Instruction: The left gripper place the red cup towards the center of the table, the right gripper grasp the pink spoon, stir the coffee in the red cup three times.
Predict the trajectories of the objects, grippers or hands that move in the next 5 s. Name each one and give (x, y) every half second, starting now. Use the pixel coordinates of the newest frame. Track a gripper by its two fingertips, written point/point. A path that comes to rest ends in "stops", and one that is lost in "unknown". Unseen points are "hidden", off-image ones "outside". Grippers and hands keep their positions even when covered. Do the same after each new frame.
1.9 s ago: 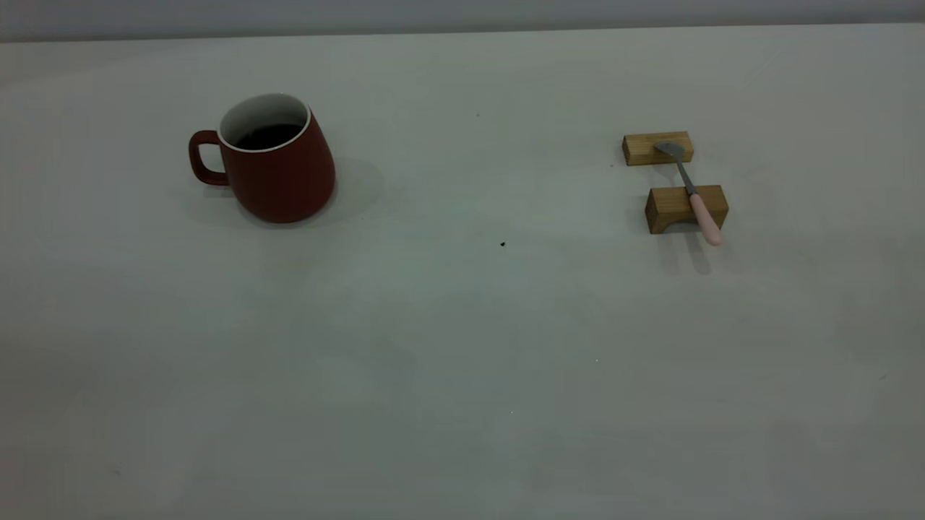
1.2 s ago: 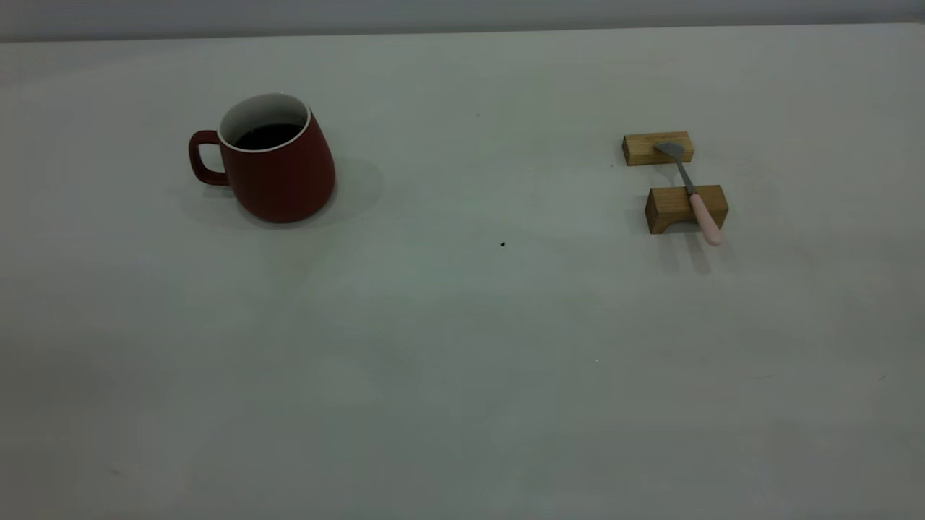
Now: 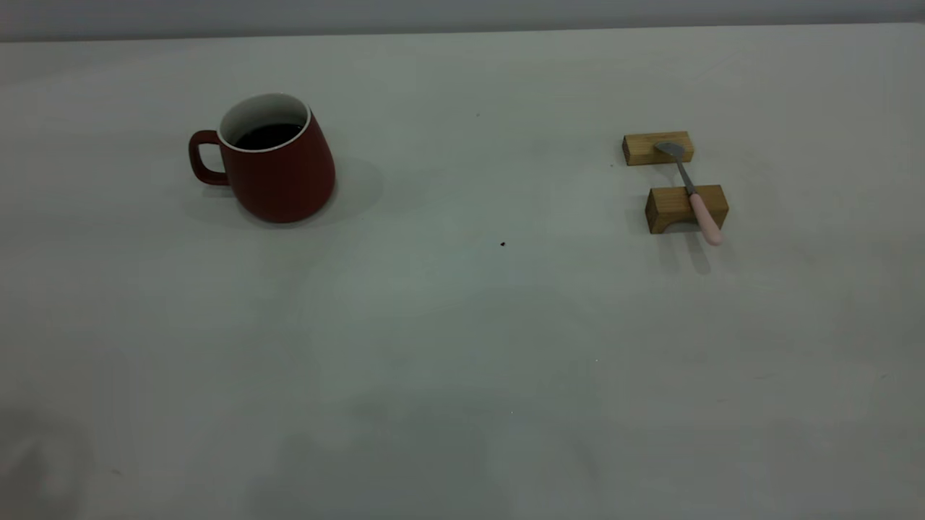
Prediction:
red cup: (269, 157) (269, 157) (269, 157) (269, 157) (276, 156) (328, 154) (406, 154) (455, 153) stops
robot's left gripper: outside outside (75, 53)/(113, 77) (201, 90)/(203, 122) (220, 118)/(217, 150) (290, 140)/(287, 173) (388, 136)/(388, 171) (398, 103)/(400, 136) outside outside outside

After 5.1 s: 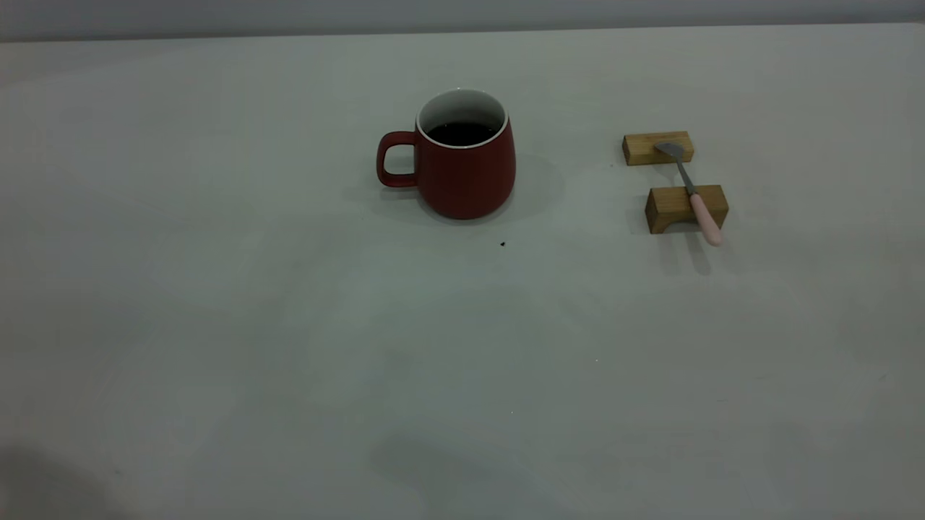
pink-handled spoon: (691, 192) (691, 192) (691, 192) (691, 192) (691, 192) (691, 192) (691, 192) (675, 173) (616, 106) (558, 38) (503, 16)
robot's right gripper: outside outside outside outside (854, 83)/(912, 100) (724, 170)/(776, 177) (684, 189)/(735, 190) (678, 238)/(727, 239) (699, 241)/(713, 242) (530, 85)/(541, 100) outside

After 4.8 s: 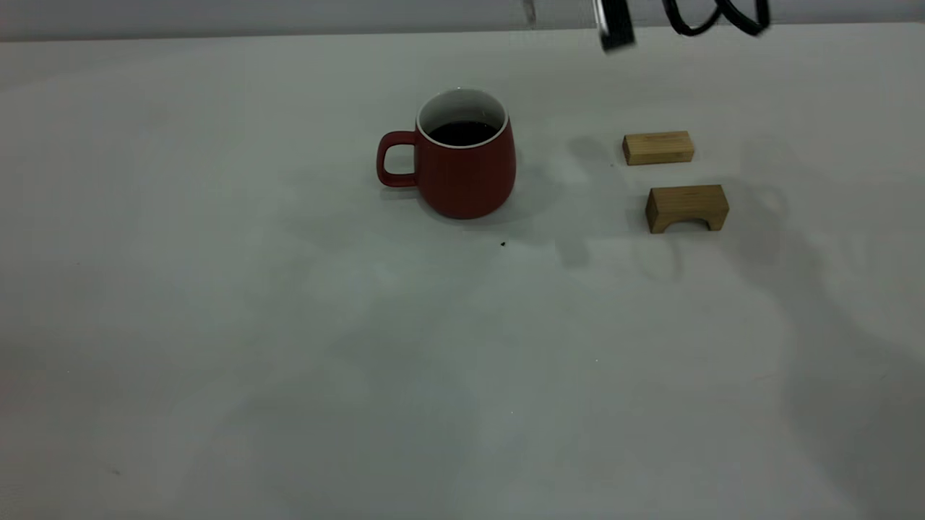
pink-handled spoon: (528, 3) (477, 31) (444, 57) (463, 77) (481, 97) (473, 95) (459, 89) (447, 84) (451, 100) (452, 113) (445, 120)
robot's right gripper: outside outside (401, 15)/(400, 27) (411, 66)/(410, 77) (443, 45)/(441, 55) (406, 43)/(404, 54) (450, 63)/(448, 73) (421, 34)/(419, 45) (444, 50)/(442, 61) (436, 33)/(434, 81) (482, 108)/(532, 159)

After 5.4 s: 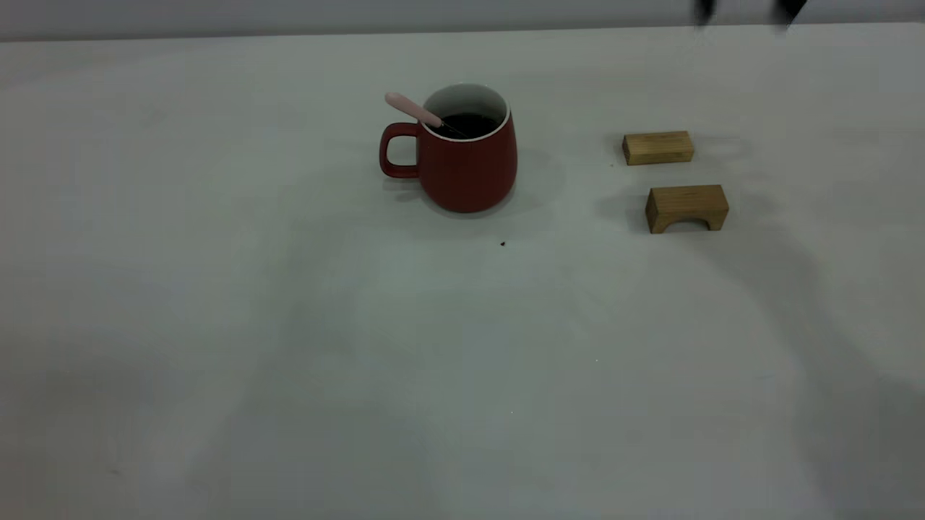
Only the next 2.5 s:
robot's right gripper: (702, 15)/(778, 17) outside outside outside outside unknown

